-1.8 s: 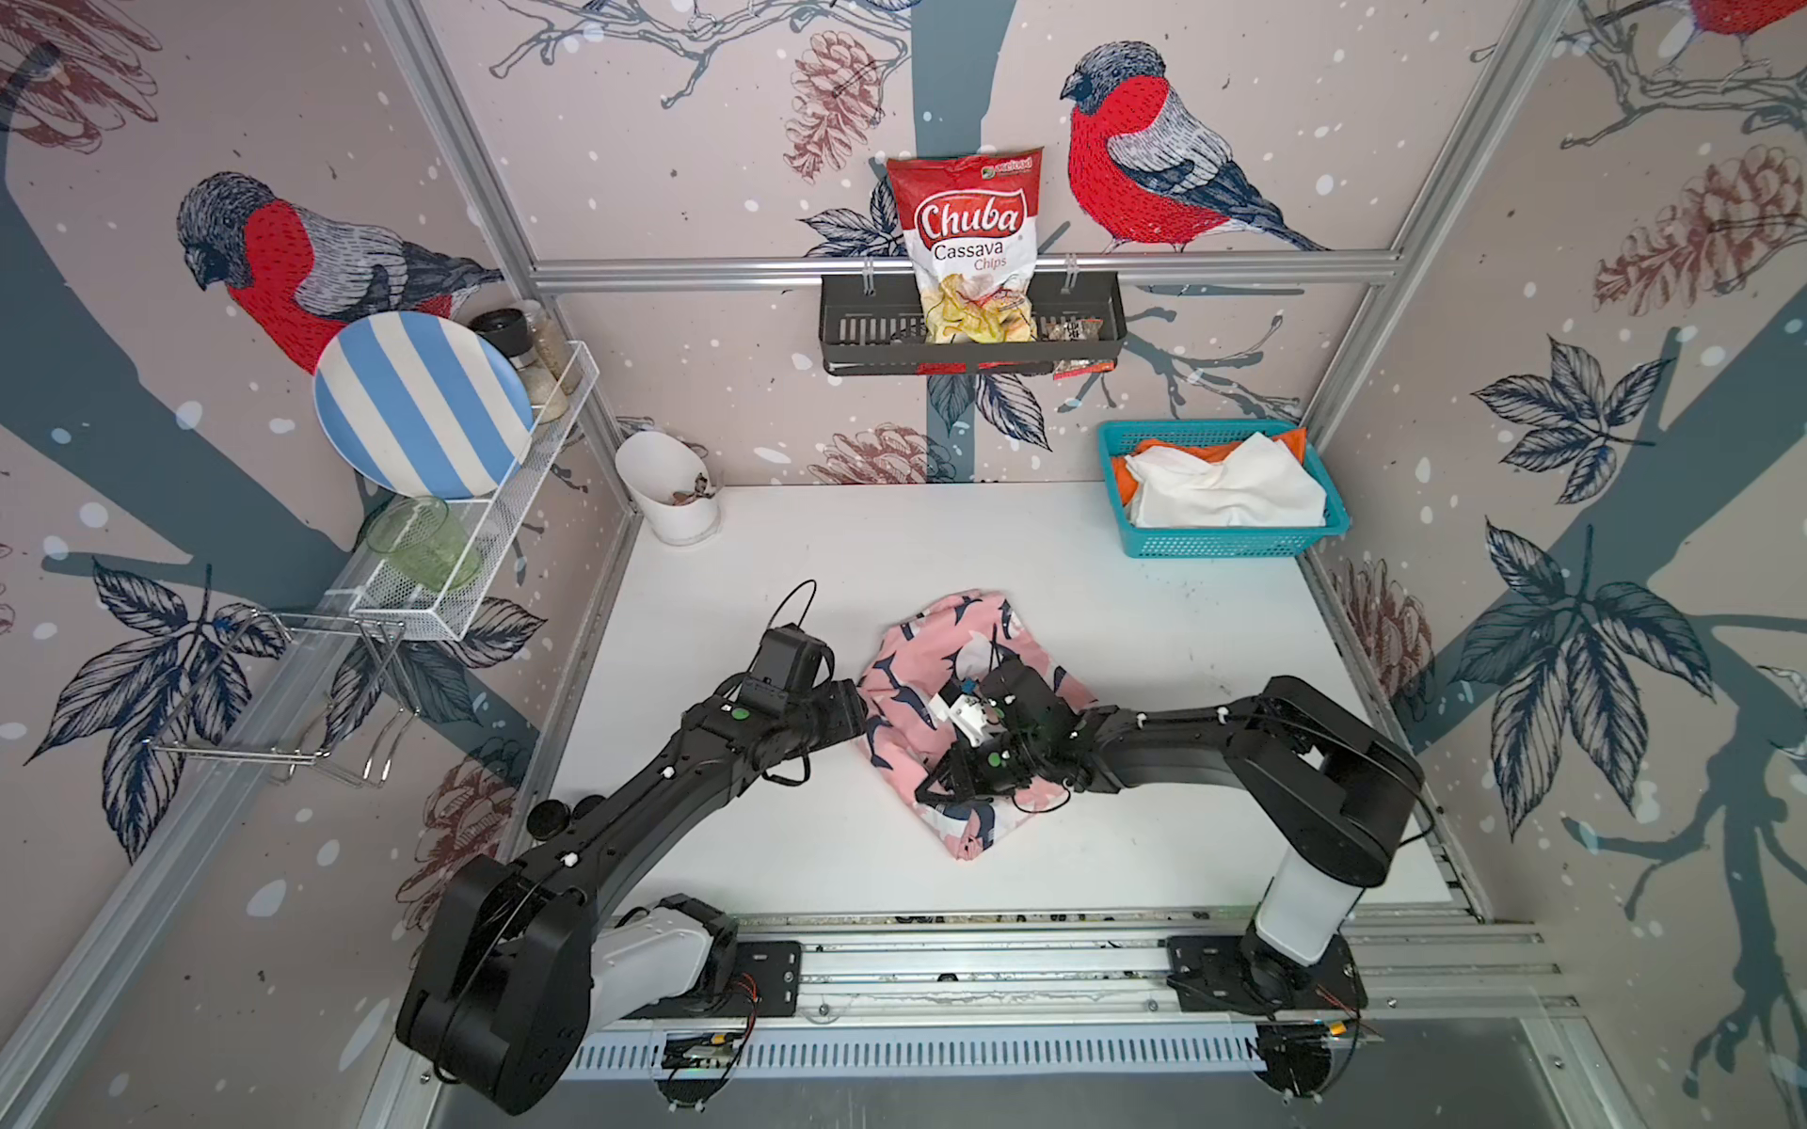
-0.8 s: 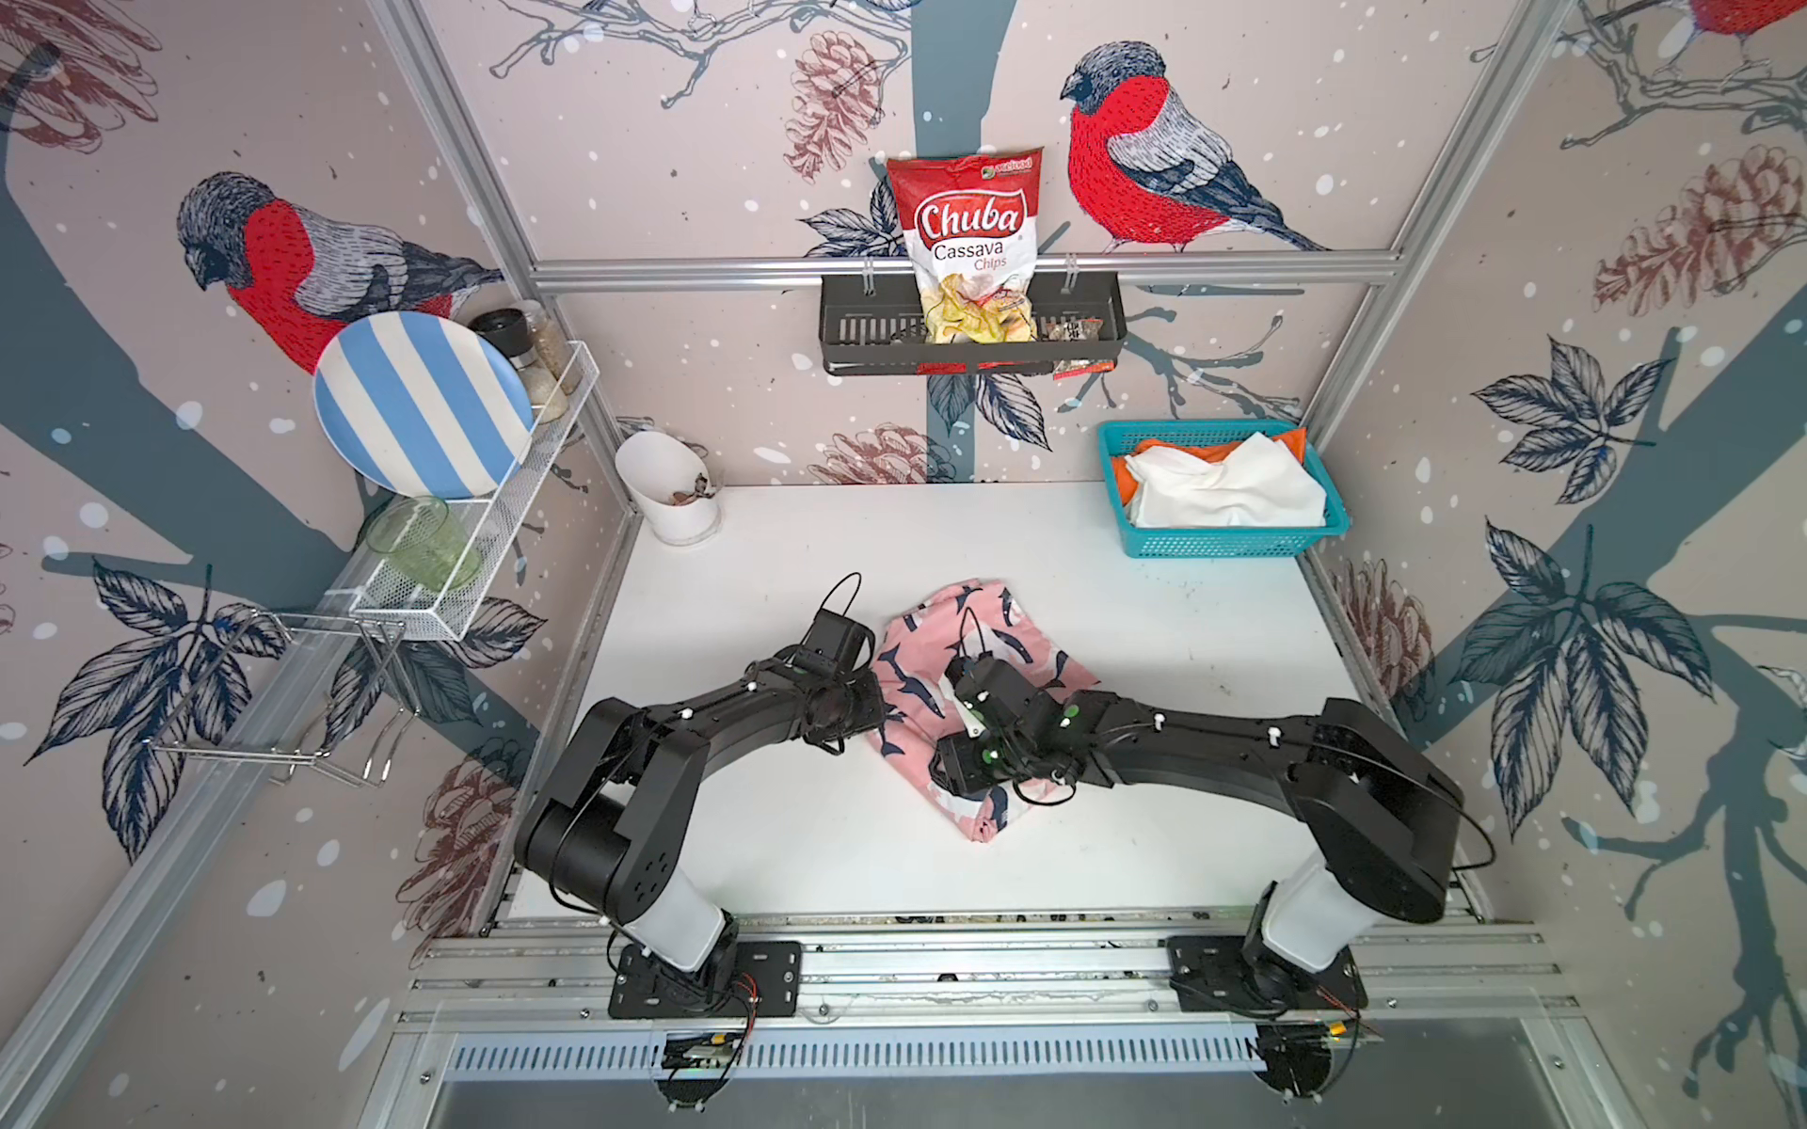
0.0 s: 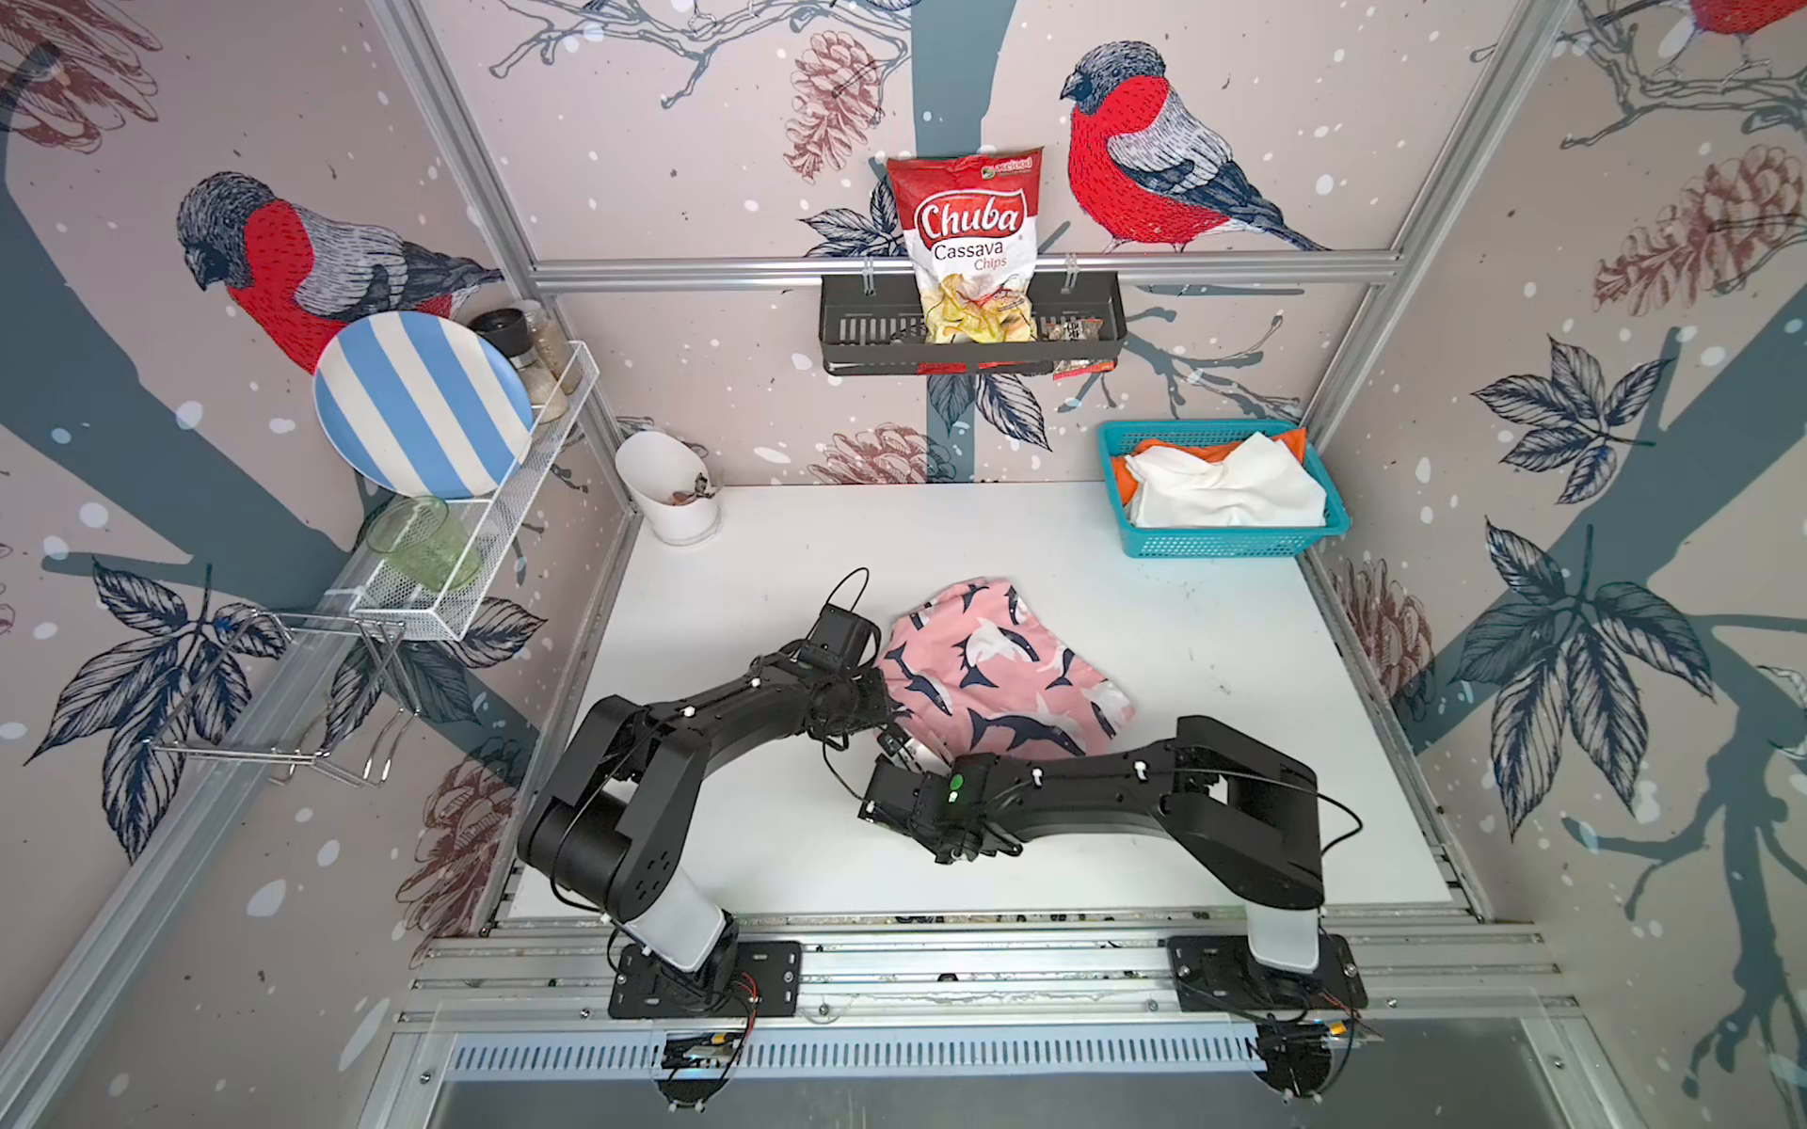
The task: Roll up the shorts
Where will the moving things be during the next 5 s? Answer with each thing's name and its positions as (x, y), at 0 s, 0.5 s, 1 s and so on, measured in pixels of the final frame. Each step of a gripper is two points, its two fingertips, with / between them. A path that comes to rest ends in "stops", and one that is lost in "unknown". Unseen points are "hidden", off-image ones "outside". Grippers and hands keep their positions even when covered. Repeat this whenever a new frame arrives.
pink patterned shorts: (997, 697) (982, 711) (994, 709) (1006, 707) (999, 712) (980, 722) (988, 728) (993, 731) (1005, 731) (991, 742) (1013, 745)
robot's left gripper: (868, 713)/(884, 708) (850, 697)/(886, 687) (903, 700)/(921, 697) (908, 700)/(927, 697) (908, 698)/(929, 695) (844, 694)/(884, 684) (878, 692)/(904, 687) (893, 698)/(908, 695) (896, 698)/(912, 696) (873, 683)/(907, 677) (910, 679)/(940, 676)
robot's right gripper: (941, 798)/(957, 782) (950, 806)/(955, 803) (972, 795)/(983, 796) (961, 772)/(1006, 751) (978, 794)/(1007, 769) (952, 809)/(960, 805) (959, 810)/(965, 811) (955, 782)/(994, 775) (946, 803)/(984, 779) (959, 806)/(965, 804) (978, 801)/(983, 802)

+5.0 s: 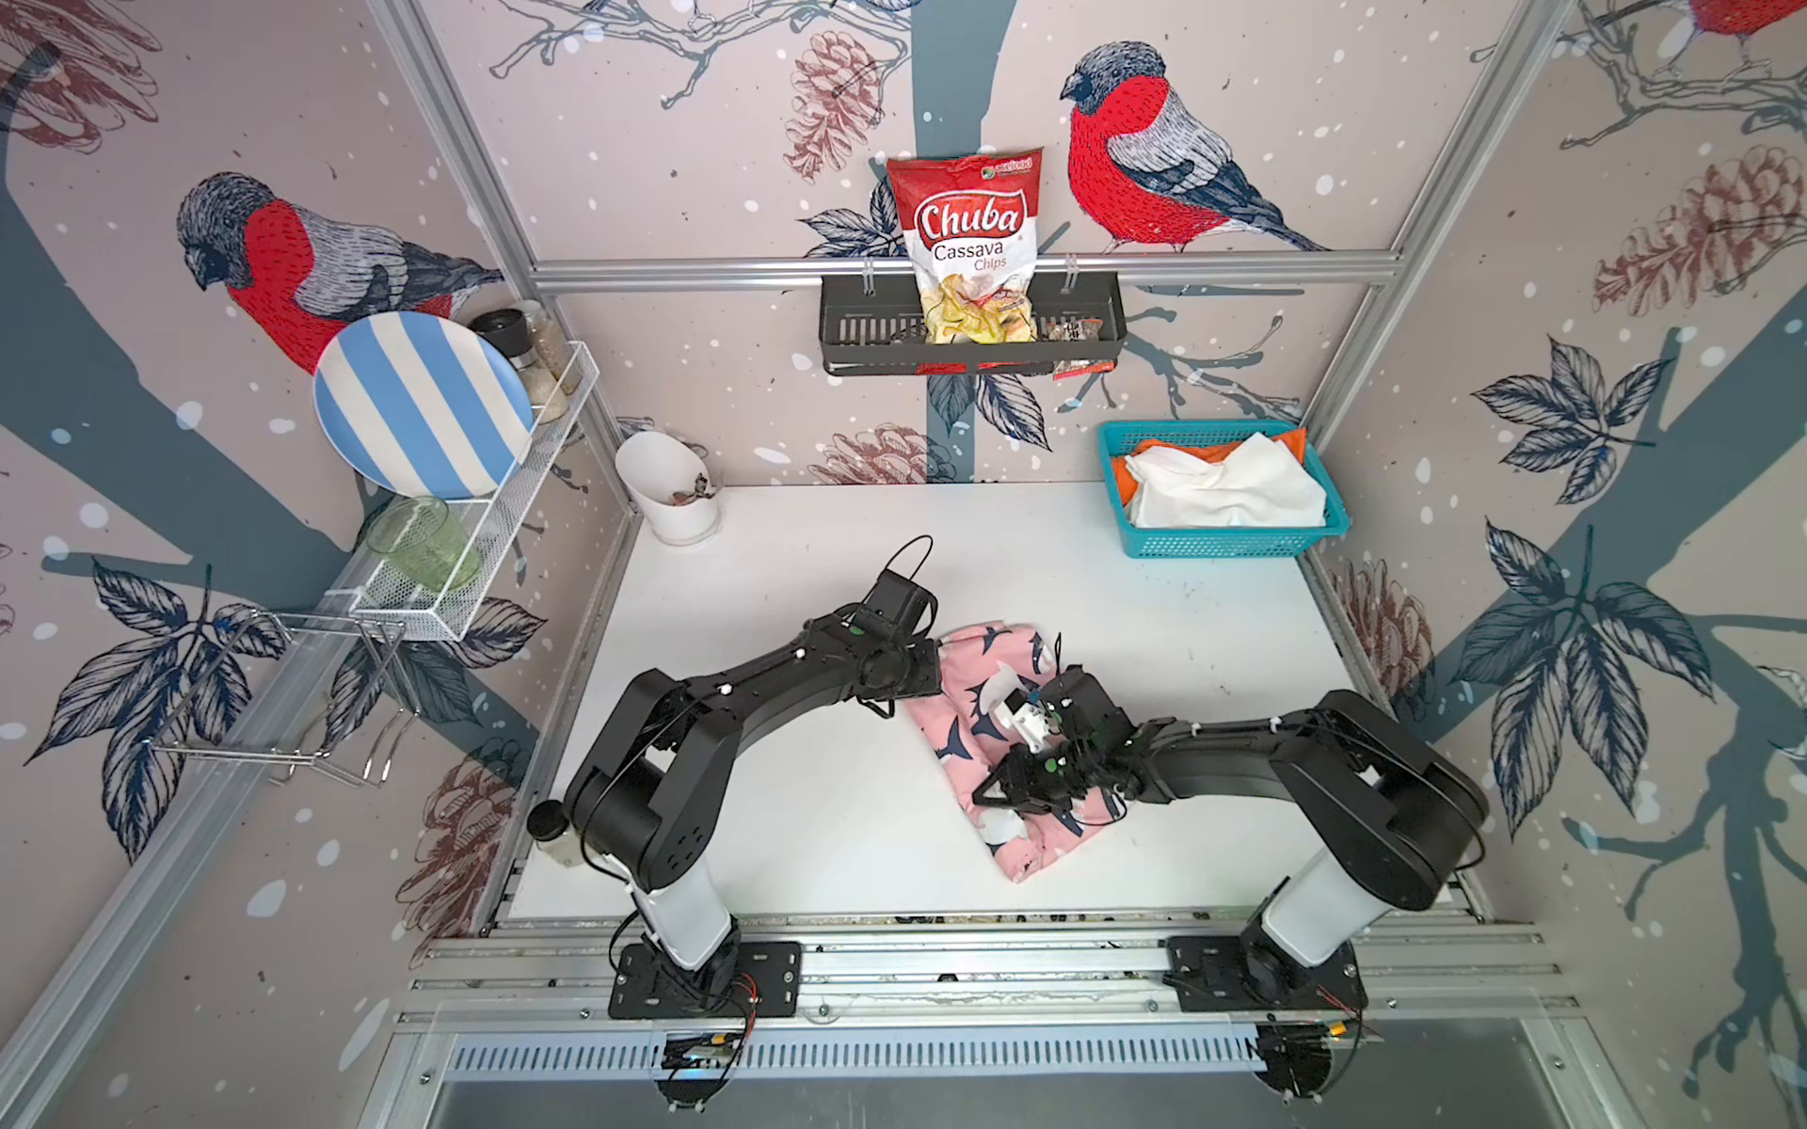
pink patterned shorts: (1014, 745) (1023, 738) (1021, 735) (1009, 738) (985, 761) (972, 775) (979, 767) (978, 766) (975, 765) (962, 768) (978, 768)
robot's left gripper: (910, 679)/(940, 676) (924, 684)/(944, 682) (926, 682)/(946, 680) (906, 690)/(929, 687) (836, 682)/(869, 676) (856, 709)/(889, 704) (879, 723)/(896, 721) (883, 719)/(900, 718) (881, 704)/(897, 702) (844, 674)/(876, 669) (896, 694)/(926, 692)
robot's right gripper: (978, 801)/(983, 802) (971, 777)/(1010, 768) (941, 778)/(986, 751) (981, 772)/(990, 765) (913, 813)/(922, 808) (928, 812)/(938, 813) (928, 790)/(970, 775) (934, 823)/(985, 784) (949, 829)/(957, 821) (962, 826)/(971, 824) (974, 821)/(988, 824)

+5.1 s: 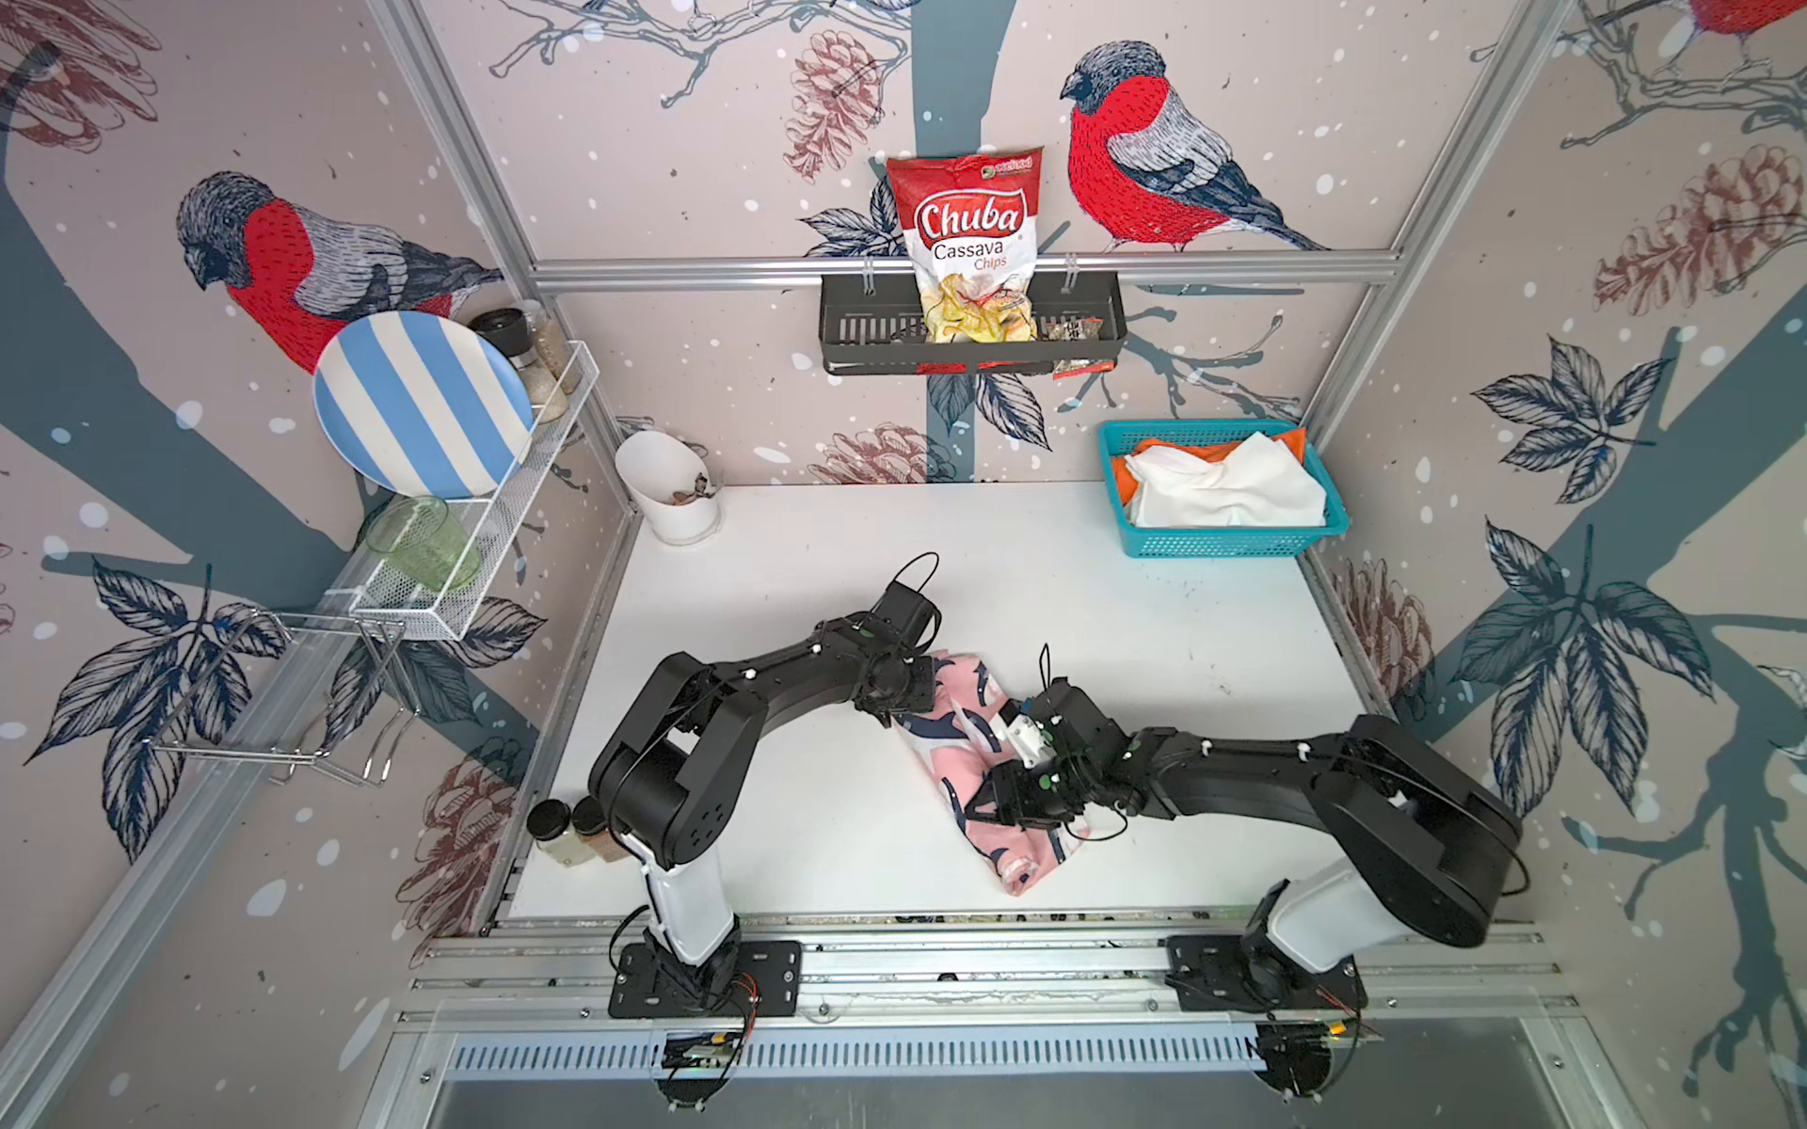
pink patterned shorts: (982, 768) (1000, 768) (988, 768) (1005, 777) (1033, 783) (1041, 785) (1047, 785) (1045, 785) (981, 782) (979, 777) (1001, 779)
robot's left gripper: (900, 697)/(929, 696) (903, 698)/(932, 697) (904, 694)/(932, 693) (888, 672)/(927, 670) (955, 664)/(985, 667) (1003, 680)/(1012, 682) (1004, 678)/(1018, 680) (993, 682)/(1012, 684) (900, 683)/(934, 683) (881, 684)/(923, 682) (940, 685)/(974, 684)
robot's right gripper: (968, 814)/(992, 817) (952, 792)/(1005, 768) (976, 819)/(992, 809) (1006, 830)/(1014, 829) (1036, 824)/(1041, 826) (1040, 815)/(1059, 821) (1010, 777)/(1072, 762) (1012, 805)/(1053, 785) (965, 800)/(978, 793) (957, 795)/(969, 793) (988, 784)/(1000, 789)

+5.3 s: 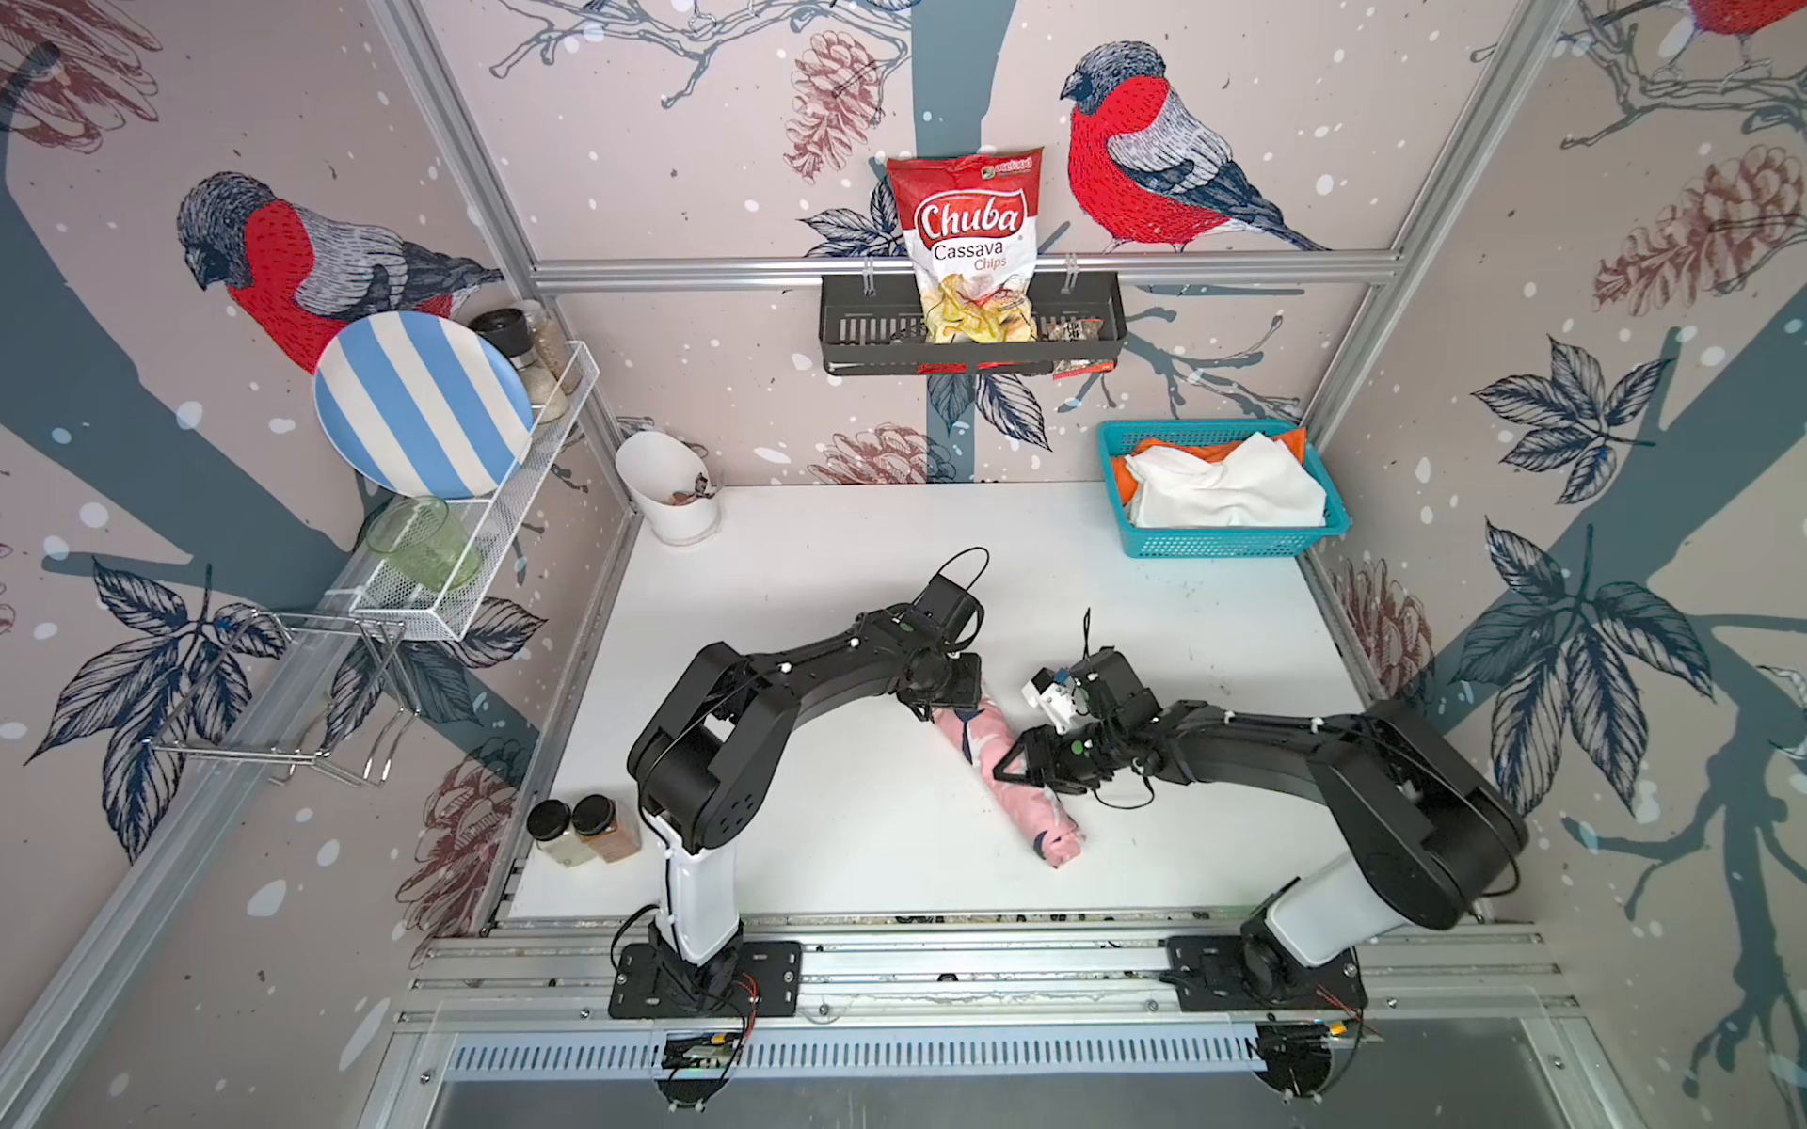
pink patterned shorts: (1005, 773) (1008, 771) (1006, 761) (1003, 752) (1005, 748) (1002, 740) (1032, 649) (1134, 507) (1220, 465) (1211, 483) (1211, 485)
robot's left gripper: (950, 692)/(979, 694) (960, 690)/(988, 691) (964, 676)/(994, 678) (918, 597)/(951, 596) (849, 623)/(884, 623) (833, 641)/(868, 642) (825, 636)/(860, 637) stops
robot's right gripper: (995, 777)/(1017, 781) (1026, 768)/(1045, 764) (1044, 799)/(1055, 797) (997, 743)/(1048, 733) (962, 745)/(1020, 727) (986, 749)/(1011, 740) (977, 654)/(988, 658) (1152, 452)/(1155, 463) (1243, 433)/(1240, 446) (1225, 468)/(1223, 485) (1213, 464)/(1211, 487)

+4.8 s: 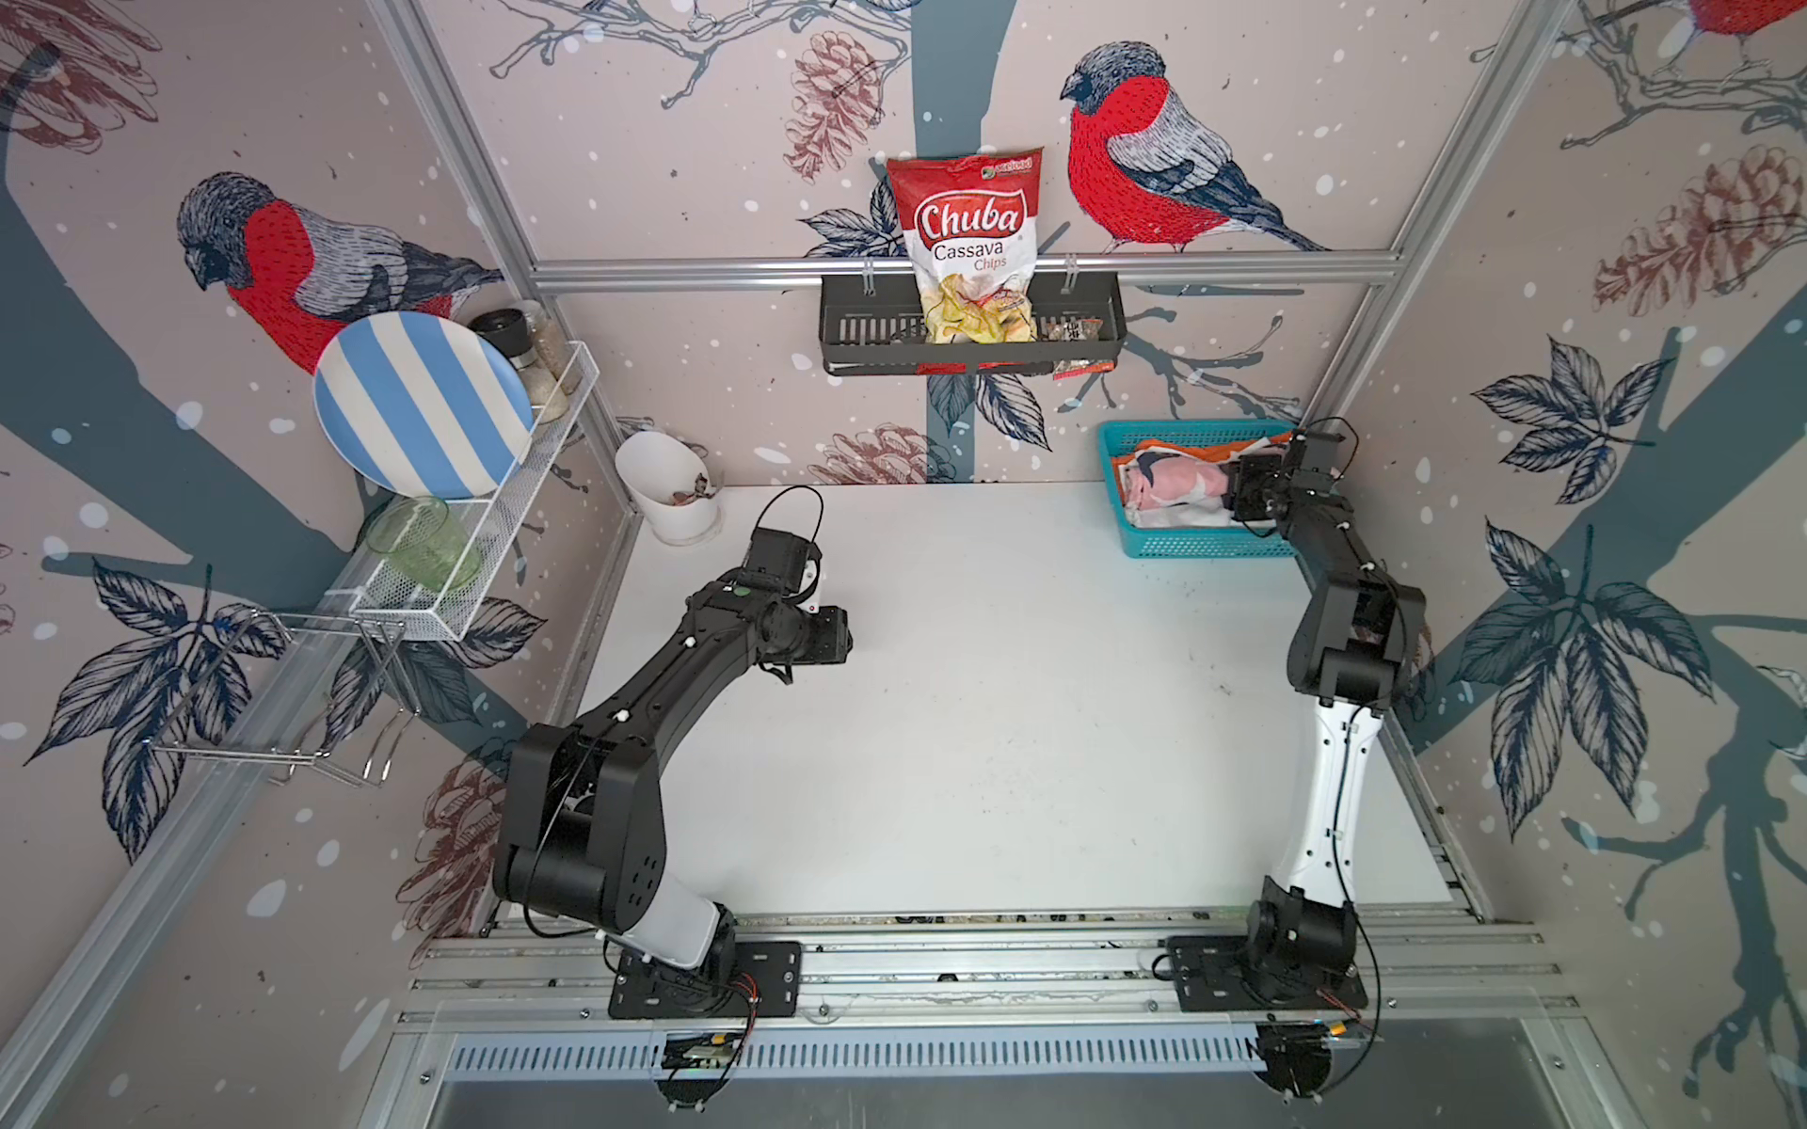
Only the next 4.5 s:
robot's left gripper: (816, 644)/(851, 642) (816, 643)/(851, 641) (814, 639)/(849, 637) (814, 641)/(848, 638) (814, 642)/(848, 638) (815, 644)/(849, 639) (804, 636)/(839, 629) (798, 636)/(833, 628) (777, 626)/(832, 610) (694, 660)/(756, 633)
robot's right gripper: (1219, 465)/(1218, 482) (1217, 453)/(1215, 507) (1268, 434)/(1263, 495) (1154, 406)/(1151, 460) (1188, 386)/(1179, 440) (1260, 419)/(1279, 469) (1251, 445)/(1294, 483) (1263, 430)/(1308, 466) (1265, 443)/(1313, 478) (1207, 539)/(1277, 562)

